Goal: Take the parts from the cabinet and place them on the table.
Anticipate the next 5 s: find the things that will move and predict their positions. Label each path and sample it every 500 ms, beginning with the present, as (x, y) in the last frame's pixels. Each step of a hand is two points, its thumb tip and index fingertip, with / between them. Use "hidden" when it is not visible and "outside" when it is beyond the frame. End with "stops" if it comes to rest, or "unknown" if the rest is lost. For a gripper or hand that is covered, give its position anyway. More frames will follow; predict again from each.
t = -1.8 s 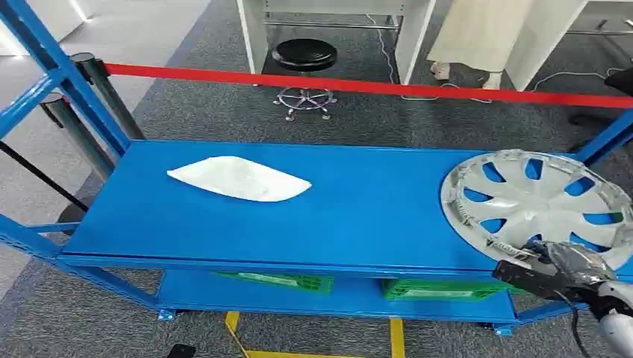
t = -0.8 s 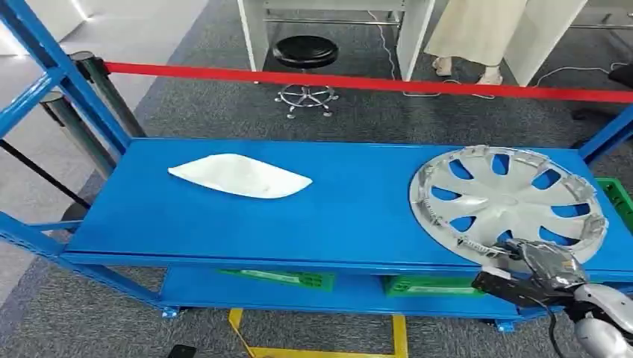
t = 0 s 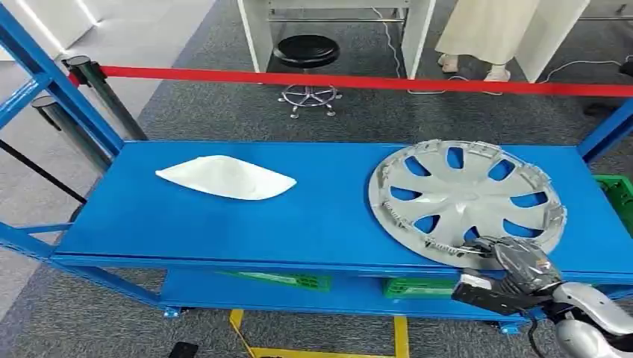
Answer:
gray plastic wheel cover: (467, 204) (459, 208) (467, 192) (485, 142) (492, 113) (474, 103) (464, 100) (473, 90) (513, 75) (535, 78) (545, 93)
right robot hand: (465, 271)/(460, 245) (462, 275)/(458, 248) (464, 264)/(458, 238) (472, 230)/(469, 205) (470, 206)/(469, 179) (460, 200)/(458, 173) (449, 202)/(449, 176) (444, 201)/(451, 175) (454, 194)/(474, 167) (466, 195)/(489, 168) (472, 207)/(497, 180)

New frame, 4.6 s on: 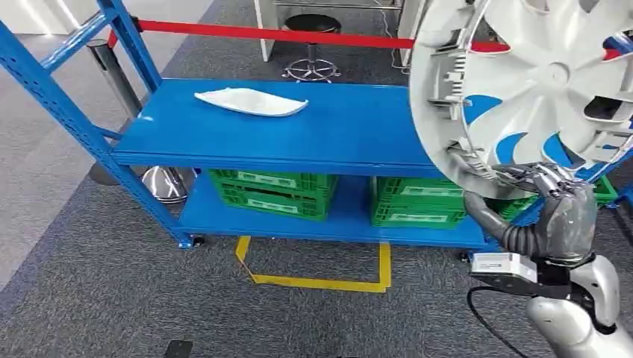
gray plastic wheel cover: (539, 78) (546, 97) (544, 102) (541, 106) (537, 105) (529, 103) (555, 106) (582, 114) (566, 115) (532, 111) (507, 107)
right robot hand: (469, 196)/(493, 168) (473, 210)/(498, 183) (473, 212)/(500, 185) (473, 214)/(500, 186) (472, 215)/(497, 188) (466, 215)/(489, 187) (477, 228)/(508, 201) (486, 240)/(526, 213) (473, 242)/(513, 212) (450, 241)/(486, 208) (426, 234)/(457, 203)

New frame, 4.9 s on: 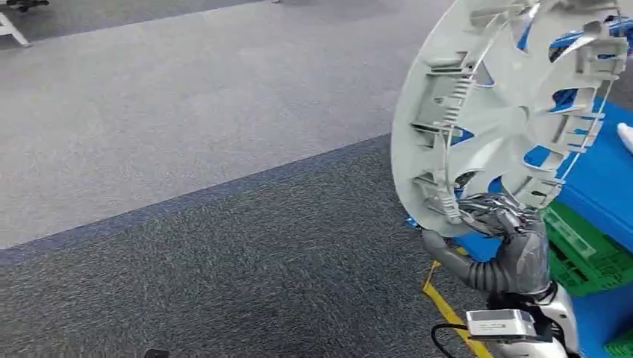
gray plastic wheel cover: (508, 107) (501, 110) (493, 113) (495, 120) (500, 127) (511, 130) (524, 134) (532, 136) stops
right robot hand: (426, 233)/(458, 203) (423, 235)/(452, 204) (420, 236)/(446, 205) (422, 242)/(447, 211) (427, 248)/(450, 217) (435, 250)/(458, 220) (443, 253)/(469, 225) (450, 256)/(478, 228) stops

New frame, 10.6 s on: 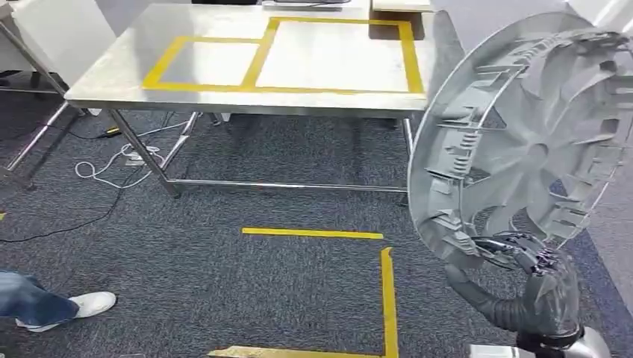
gray plastic wheel cover: (522, 141) (528, 144) (522, 141) (527, 145) (531, 148) (535, 150) (530, 150) (527, 152) (515, 150) (503, 148) (464, 137)
right robot hand: (450, 267)/(472, 239) (449, 267)/(469, 239) (452, 269)/(474, 240) (449, 267)/(470, 240) (451, 268)/(473, 242) (453, 269)/(476, 243) (453, 270)/(476, 244) (451, 271)/(472, 245) (446, 270)/(463, 243) (439, 266)/(454, 237) (426, 252)/(439, 223)

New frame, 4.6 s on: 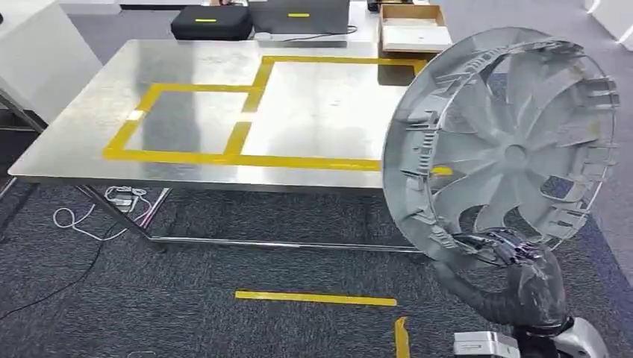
gray plastic wheel cover: (501, 148) (455, 135) (438, 146) (405, 155) (386, 163) (357, 167) (354, 166) (362, 166) (370, 165) (372, 161) (372, 157)
right robot hand: (437, 265)/(452, 235) (423, 248)/(435, 220) (412, 247)/(419, 218) (400, 249)/(401, 220) (388, 247)/(385, 219) (374, 242)/(369, 216) (367, 222)/(367, 197) (367, 214)/(367, 188) (369, 207)/(371, 171) (400, 205)/(401, 163) (449, 205)/(448, 161)
human hand: (225, 2)/(215, 4) outside (224, 3)/(215, 5) (228, 4)/(220, 7) (222, 9)/(214, 12) (230, 8)/(223, 11) (216, 13)/(208, 17) (228, 9)/(221, 12) (221, 10)/(213, 14) stops

